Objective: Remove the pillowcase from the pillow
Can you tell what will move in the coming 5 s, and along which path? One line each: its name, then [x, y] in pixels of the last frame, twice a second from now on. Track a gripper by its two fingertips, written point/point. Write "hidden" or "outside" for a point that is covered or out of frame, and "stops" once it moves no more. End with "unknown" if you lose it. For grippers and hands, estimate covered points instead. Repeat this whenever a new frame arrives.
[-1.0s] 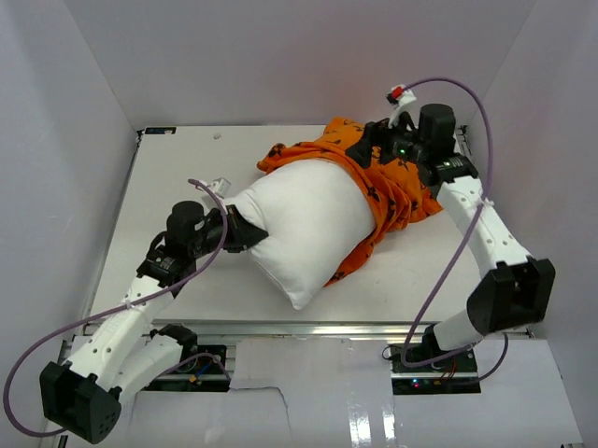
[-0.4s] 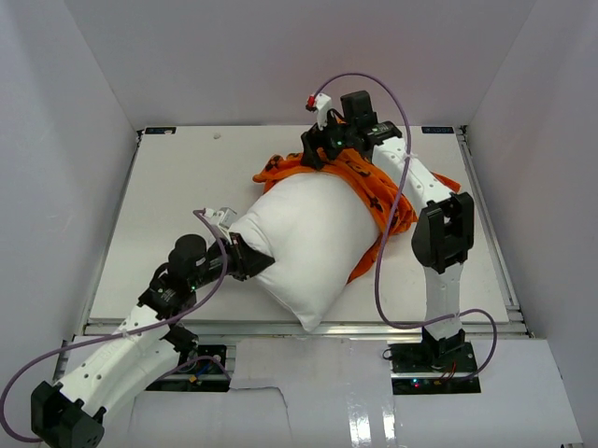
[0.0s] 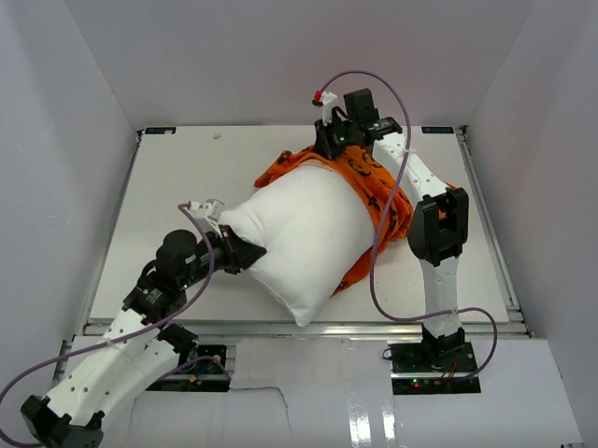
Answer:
white pillow: [307, 232] [269, 219] [267, 212] [286, 202] [290, 193] [288, 175] [286, 175] [279, 184] [277, 192] [259, 200] [262, 201]
orange patterned pillowcase: [363, 195] [374, 221] [368, 218] [380, 202] [378, 198] [365, 197] [371, 204] [386, 216] [396, 218] [404, 220] [402, 217]
robot's left gripper: [265, 250]/[266, 250] [209, 214]/[210, 214] [212, 201]/[213, 201] [234, 198]/[235, 198] [235, 197]/[236, 197] [217, 156]/[218, 156] [203, 148]/[204, 148] [178, 131]/[179, 131] [166, 144]/[168, 143] [164, 148]/[165, 148] [177, 148]/[178, 147]
robot's right gripper: [314, 153]/[314, 153] [360, 144]/[360, 144] [358, 139]/[380, 136] [358, 221]/[382, 215] [369, 241]/[394, 237] [404, 221]/[404, 221] [418, 214]/[418, 214] [433, 220]/[433, 220] [449, 219]/[449, 219] [455, 213]/[455, 213] [438, 203]/[449, 211]

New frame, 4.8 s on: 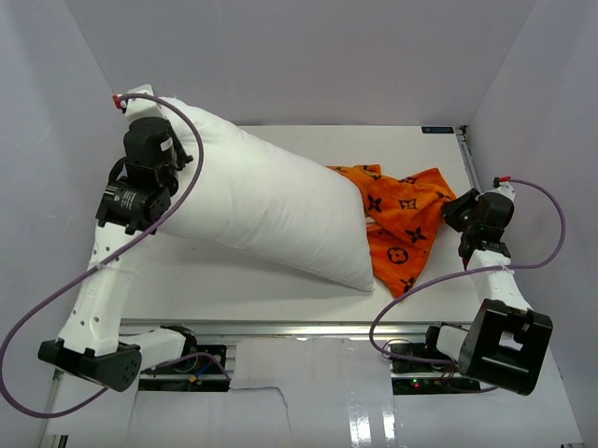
white pillow: [260, 198] [265, 206] [268, 213] [262, 213] [252, 213] [237, 212] [217, 207] [203, 199] [201, 203] [212, 206] [220, 208]
orange patterned pillowcase: [398, 218] [408, 215] [416, 213] [401, 212] [394, 212] [393, 212] [388, 211] [389, 213] [391, 214] [399, 215] [406, 216]
robot's left gripper: [170, 142]/[171, 141] [165, 162]/[188, 153] [241, 162]/[272, 164] [205, 195]/[230, 182] [239, 182]/[268, 178] [300, 213]/[321, 219] [266, 197]/[266, 197] [245, 183]/[245, 183] [265, 186]/[265, 186] [284, 192]/[284, 192] [283, 198]/[315, 200]
robot's right gripper: [444, 204]/[447, 207] [422, 199]/[440, 207] [398, 197]/[417, 199] [394, 197]/[412, 200] [376, 199]/[393, 205] [372, 200]/[390, 204] [380, 203]/[389, 206] [401, 206]/[411, 212] [390, 200]/[403, 204] [374, 191]/[393, 193] [368, 197]/[393, 195]

